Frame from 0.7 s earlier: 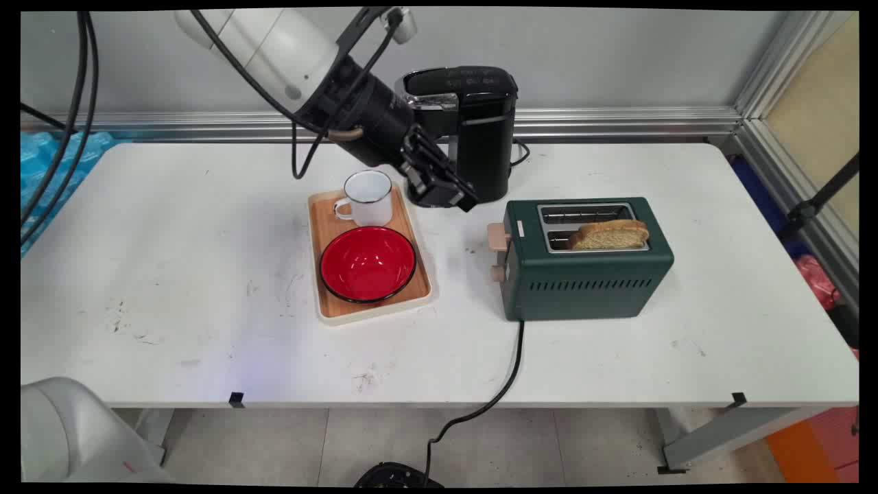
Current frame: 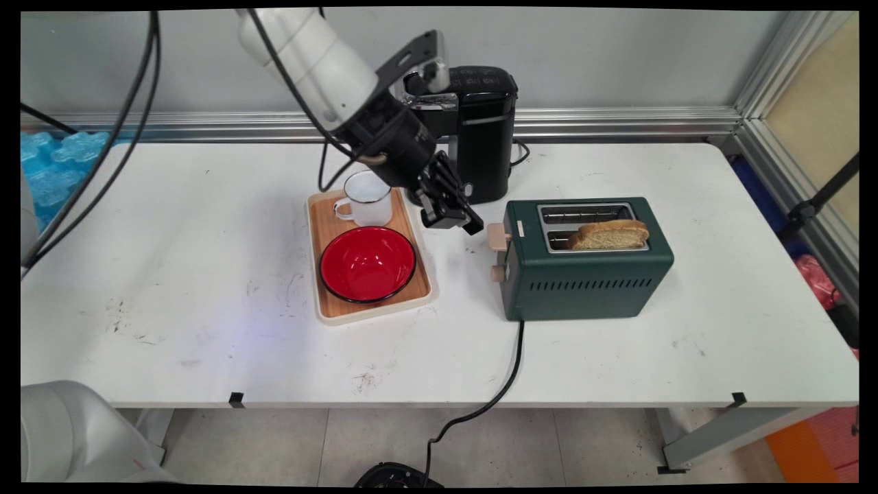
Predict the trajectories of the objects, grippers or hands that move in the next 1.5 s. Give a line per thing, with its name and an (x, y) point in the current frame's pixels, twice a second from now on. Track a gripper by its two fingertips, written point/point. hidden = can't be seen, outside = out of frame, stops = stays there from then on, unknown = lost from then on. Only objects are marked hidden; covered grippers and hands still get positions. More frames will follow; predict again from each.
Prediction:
black robot gripper: (472, 233)/(481, 225) (478, 236)/(488, 229) (492, 232)/(502, 226) (496, 239)/(505, 232)

